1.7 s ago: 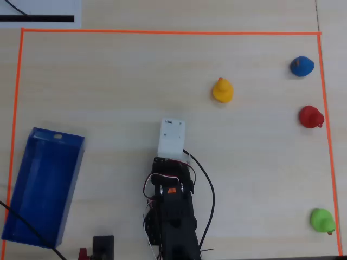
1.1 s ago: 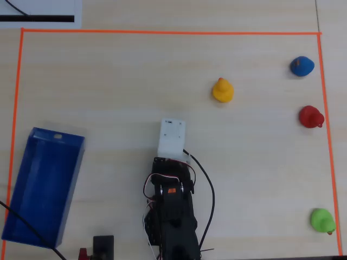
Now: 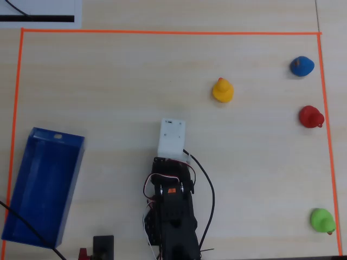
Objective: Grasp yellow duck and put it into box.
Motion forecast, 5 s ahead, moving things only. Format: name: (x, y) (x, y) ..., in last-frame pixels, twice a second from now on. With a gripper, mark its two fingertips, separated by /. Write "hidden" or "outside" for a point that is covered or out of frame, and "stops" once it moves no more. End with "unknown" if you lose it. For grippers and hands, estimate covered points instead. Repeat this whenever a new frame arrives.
gripper: (167, 161)/(167, 161) (167, 161)/(167, 161) (167, 161)/(167, 161) (168, 143)/(168, 143) (193, 89)/(193, 89) (225, 79)/(212, 69) (236, 87)/(220, 74) (231, 95)/(214, 83) (234, 88)/(220, 79) (234, 84)/(232, 82) (178, 114)/(174, 112)

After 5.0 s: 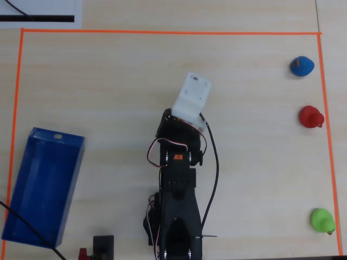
yellow rubber duck: hidden hidden (69, 189) (50, 184) (52, 191) stops
gripper: (178, 114)/(174, 112) (130, 178)/(126, 178) (79, 181)/(75, 182) (47, 175)/(43, 176) (51, 173)/(33, 177) (56, 142)/(48, 144) (143, 85)/(142, 85) (162, 154)/(162, 154) (164, 160)/(164, 160) stops

